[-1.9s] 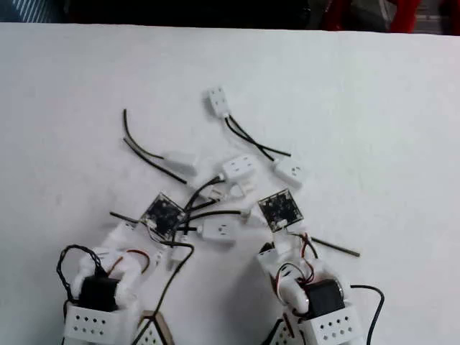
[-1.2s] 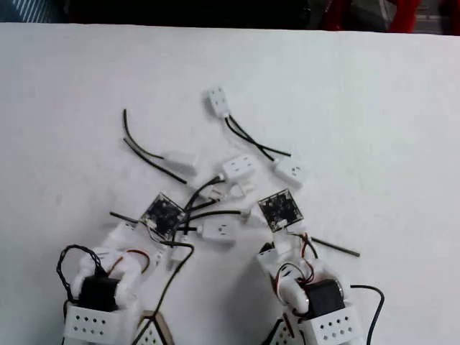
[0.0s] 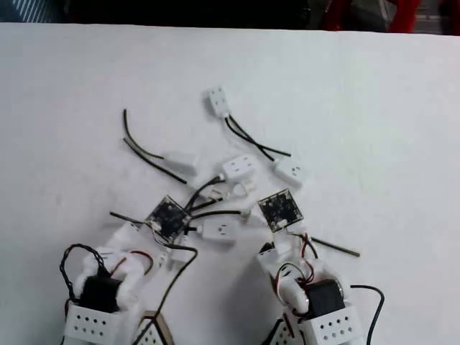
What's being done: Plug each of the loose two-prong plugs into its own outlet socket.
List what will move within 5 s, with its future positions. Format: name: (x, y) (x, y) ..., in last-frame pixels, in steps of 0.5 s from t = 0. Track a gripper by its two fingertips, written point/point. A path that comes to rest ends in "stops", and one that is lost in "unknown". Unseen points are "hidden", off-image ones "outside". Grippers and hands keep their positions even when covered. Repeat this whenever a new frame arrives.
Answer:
white two-prong plug with black cord: (211, 203) (211, 203) (211, 203) (211, 203) (211, 203) (210, 203) (209, 203) (211, 206) (215, 210) (219, 213) (218, 215)
white outlet socket with black cord: (224, 175) (224, 175) (224, 175) (224, 175) (223, 177) (220, 179) (217, 181) (215, 183) (211, 185) (208, 188) (203, 194)
left gripper: (168, 230)/(174, 234) (121, 216)/(128, 217) (87, 211)/(95, 210) (82, 208)/(107, 204) (80, 206)/(114, 200) stops
right gripper: (266, 244)/(272, 241) (280, 229)/(288, 227) (286, 209)/(318, 194) (254, 194)/(279, 177) (229, 188)/(249, 171) (220, 194)/(238, 180) (219, 197)/(236, 183) (219, 200)/(235, 188) (219, 205)/(234, 193) (219, 209)/(233, 198) (216, 218)/(230, 206)

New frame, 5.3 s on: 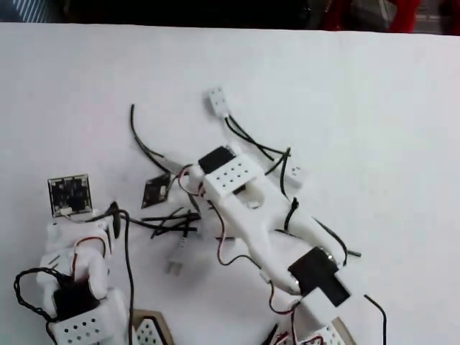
white two-prong plug with black cord: (217, 216) (220, 212) (224, 206) (249, 201) (281, 202) (282, 205) (282, 204) (283, 204) (282, 207) (281, 211) (279, 214)
white outlet socket with black cord: (201, 198) (211, 186) (223, 176) (233, 171) stops
right gripper: (213, 223)/(229, 211) (225, 212)/(239, 200) (240, 206)/(253, 193) (265, 193)/(281, 180) (294, 186)/(315, 173) (296, 209)/(316, 197) (291, 220)/(310, 208) (293, 223)/(311, 210) (295, 226)/(310, 213) (295, 228)/(307, 215) (293, 230)/(299, 218)

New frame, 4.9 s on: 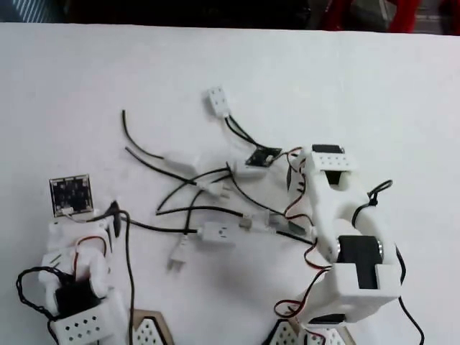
white two-prong plug with black cord: (279, 214) (279, 216) (280, 186) (250, 150) (187, 175) (195, 184) (234, 176) (269, 158) (290, 144) (292, 133) (297, 128)
left gripper: (81, 206)/(116, 200) (81, 206)/(116, 200) (81, 206)/(116, 200) (88, 194)/(122, 190) (117, 160)/(157, 161) (149, 153)/(188, 162) (154, 165)/(194, 179) (127, 161)/(165, 170) (133, 150)/(165, 161) (166, 145)/(192, 162) (192, 150)/(213, 168)
right gripper: (293, 230)/(300, 217) (293, 231)/(298, 220) (303, 202)/(309, 193) (267, 183)/(275, 177) (196, 196)/(205, 191) (196, 201)/(207, 195) (212, 190)/(224, 186) (240, 163)/(254, 164) (259, 146)/(271, 151) (266, 141)/(277, 143) (274, 137)/(285, 138)

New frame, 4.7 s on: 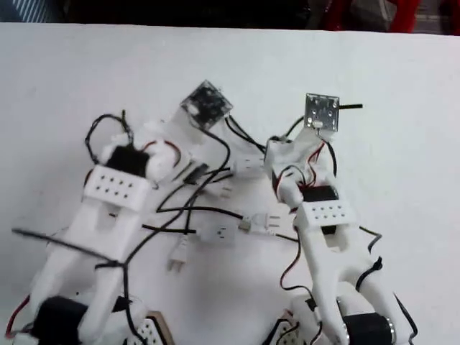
white two-prong plug with black cord: (295, 128) (298, 127) (300, 127) (296, 128) (280, 130) (265, 133) (256, 137) (246, 140) (248, 137) stops
white outlet socket with black cord: (236, 171) (233, 169) (231, 167) (228, 167) (225, 170) (222, 172) stops
white two-prong plug with black cord: (192, 181) (191, 181) (190, 181) (189, 182) (187, 185) stops
left gripper: (183, 147)/(207, 167) (197, 152)/(216, 169) (211, 157)/(226, 172) (212, 161)/(225, 174) (192, 162)/(210, 177) (172, 164)/(194, 179) (147, 192)/(166, 201) (122, 220)/(138, 223) (126, 223)/(140, 226) stops
right gripper: (272, 137)/(283, 138) (275, 137)/(286, 138) (278, 137)/(289, 137) (275, 138)/(285, 138) (263, 142)/(273, 141) (251, 146)/(260, 144) (244, 150)/(253, 147) (236, 154)/(246, 151) (238, 151)/(247, 148) stops

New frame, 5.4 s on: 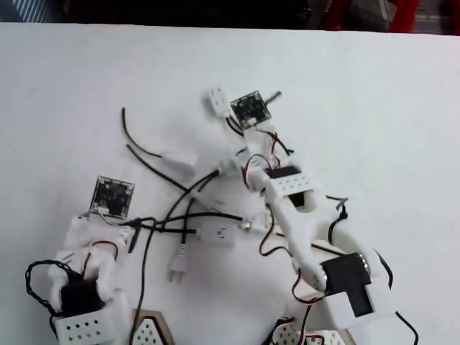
white two-prong plug with black cord: (247, 141) (270, 118) (293, 95) (316, 73) (302, 67) (288, 61) (280, 57) stops
white outlet socket with black cord: (222, 172) (232, 143) (242, 114) (252, 84) (254, 81) (257, 79) stops
right gripper: (238, 153)/(247, 149) (254, 127)/(265, 126) (270, 101)/(282, 103) (285, 75)/(300, 80) (280, 76)/(296, 77) (274, 77)/(292, 74) (258, 104)/(278, 98) (229, 171)/(248, 160) (185, 208)/(202, 193) (190, 200)/(205, 186) (194, 193)/(208, 178)

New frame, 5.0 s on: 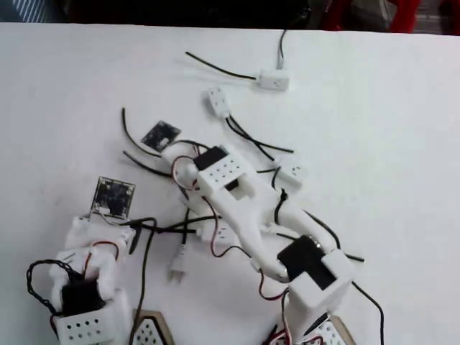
white two-prong plug with black cord: (185, 180) (187, 180) (192, 177) (196, 178) (199, 180) (201, 167) (199, 152) (185, 168) (174, 187) (195, 184) (215, 171)
left gripper: (126, 223)/(140, 226) (126, 223)/(140, 226) (126, 223)/(140, 226) (126, 223)/(140, 226) (126, 223)/(140, 226) (126, 223)/(140, 226) (112, 206)/(136, 206) (103, 169)/(141, 169) (131, 158)/(170, 168) (146, 165)/(185, 183) (142, 167)/(183, 182)
right gripper: (194, 193)/(208, 178) (201, 190)/(213, 178) (205, 185)/(214, 173) (209, 187)/(217, 177) (212, 189)/(220, 180) (214, 179)/(221, 171) (208, 171)/(217, 164) (193, 193)/(203, 188) (180, 210)/(191, 204) (190, 201)/(202, 196) (203, 183)/(218, 180)

